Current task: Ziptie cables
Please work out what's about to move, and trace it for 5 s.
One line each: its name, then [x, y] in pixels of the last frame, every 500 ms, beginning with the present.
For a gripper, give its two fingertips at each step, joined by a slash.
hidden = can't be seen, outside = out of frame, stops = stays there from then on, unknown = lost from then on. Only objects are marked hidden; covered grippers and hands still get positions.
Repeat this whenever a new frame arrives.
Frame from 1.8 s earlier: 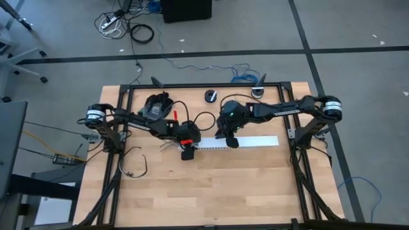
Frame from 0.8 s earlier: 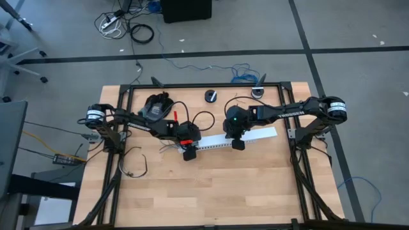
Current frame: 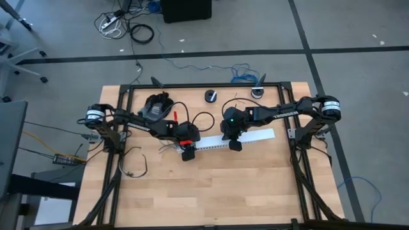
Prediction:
robot's left gripper: [196, 140]/[197, 149] [195, 137]/[196, 148] [187, 138]/[188, 148] [182, 141]/[183, 151] [183, 142]/[184, 152] [185, 142]/[185, 151] [188, 142]/[189, 152] [193, 141]/[194, 151] stops

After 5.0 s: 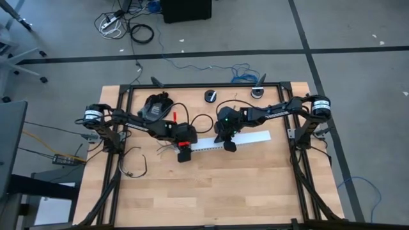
robot's left gripper: [193, 142]/[193, 150] [190, 139]/[191, 148] [186, 140]/[187, 150] [188, 140]/[189, 150] [189, 140]/[189, 149] [189, 141]/[190, 149] [188, 140]/[188, 151] [183, 138]/[183, 149] [178, 140]/[179, 150] [177, 142]/[177, 153] [182, 143]/[182, 154]

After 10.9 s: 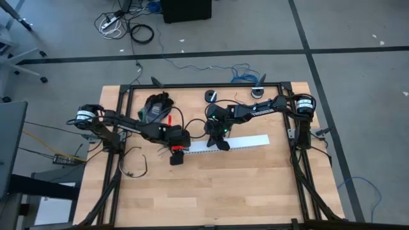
robot's left gripper: [185, 144]/[186, 153] [187, 143]/[188, 152] [190, 142]/[190, 151] [193, 142]/[194, 151] [192, 142]/[192, 153] stops

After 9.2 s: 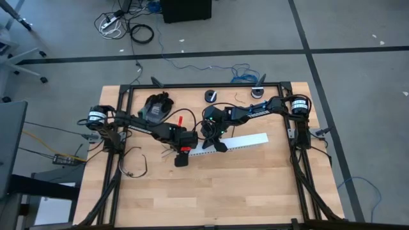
slotted cable duct with wires: [220, 146] [220, 147] [220, 147] [219, 148] [219, 147] [220, 147] [220, 146] [223, 144] [228, 141] stops
robot's left gripper: [187, 147]/[188, 156] [188, 147]/[189, 156] [189, 146]/[190, 156] [189, 146]/[189, 156] [184, 145]/[185, 155] [181, 146]/[182, 156] [178, 141]/[179, 150] [178, 137]/[179, 147] [182, 141]/[183, 151] [184, 137]/[185, 147] [186, 136]/[186, 146]
robot's right gripper: [205, 150]/[205, 150] [204, 150]/[204, 150] [201, 151]/[201, 151] [201, 151]/[201, 151] [202, 150]/[202, 150] [202, 150]/[202, 150] [202, 149]/[202, 149] [205, 145]/[205, 145] [206, 144]/[204, 136] [216, 141]/[215, 140] [217, 138]/[217, 137]

